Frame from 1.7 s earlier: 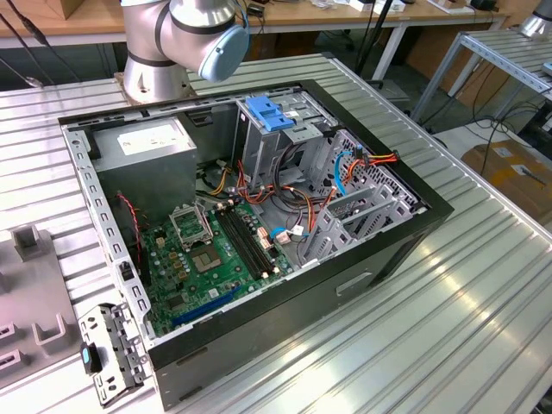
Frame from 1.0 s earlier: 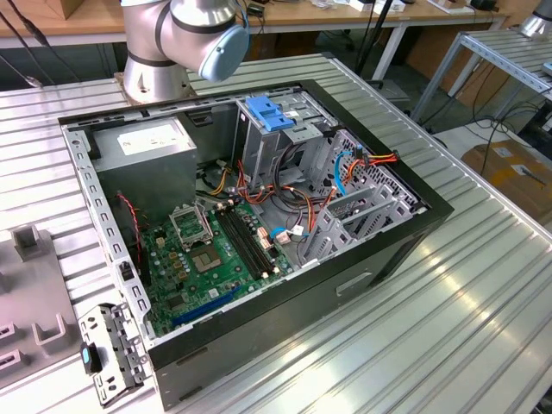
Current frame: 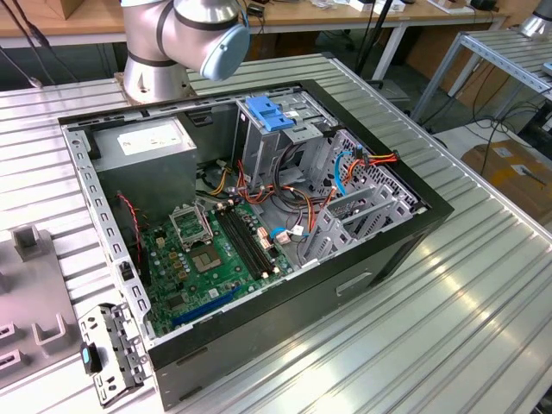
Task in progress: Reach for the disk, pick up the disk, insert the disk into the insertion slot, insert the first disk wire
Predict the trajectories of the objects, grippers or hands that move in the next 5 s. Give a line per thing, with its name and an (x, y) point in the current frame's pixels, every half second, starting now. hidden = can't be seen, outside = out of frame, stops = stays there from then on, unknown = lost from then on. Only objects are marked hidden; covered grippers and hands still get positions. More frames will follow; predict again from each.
hard disk in blue caddy: hidden hidden hidden hidden hidden (3, 129) (7, 120) (8, 120) (9, 123) (14, 110) (20, 98)

